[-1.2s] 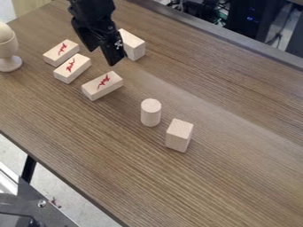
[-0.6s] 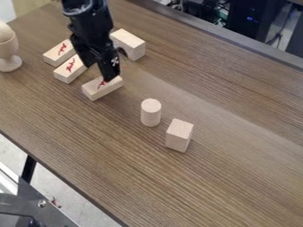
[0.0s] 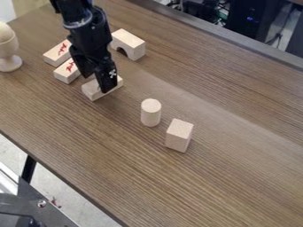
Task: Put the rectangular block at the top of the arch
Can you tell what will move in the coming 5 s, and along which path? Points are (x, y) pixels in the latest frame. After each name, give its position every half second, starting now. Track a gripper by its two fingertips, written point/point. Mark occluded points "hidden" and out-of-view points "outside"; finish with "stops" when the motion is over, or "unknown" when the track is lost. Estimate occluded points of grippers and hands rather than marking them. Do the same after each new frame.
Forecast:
rectangular wooden block with red writing: (102, 86) (102, 86) (101, 86) (107, 85) (116, 64) (135, 38) (151, 29) (146, 32) (138, 30) (135, 32) (133, 32)
black robot gripper: (87, 77)/(106, 92) (88, 82)/(104, 95) (89, 83)/(101, 93) (93, 83)/(109, 90) (102, 64)/(123, 69) (121, 43)/(147, 43) (140, 36)/(165, 31) (139, 38)/(160, 29) (134, 36)/(152, 26) (133, 39)/(149, 29) (132, 39)/(147, 30)

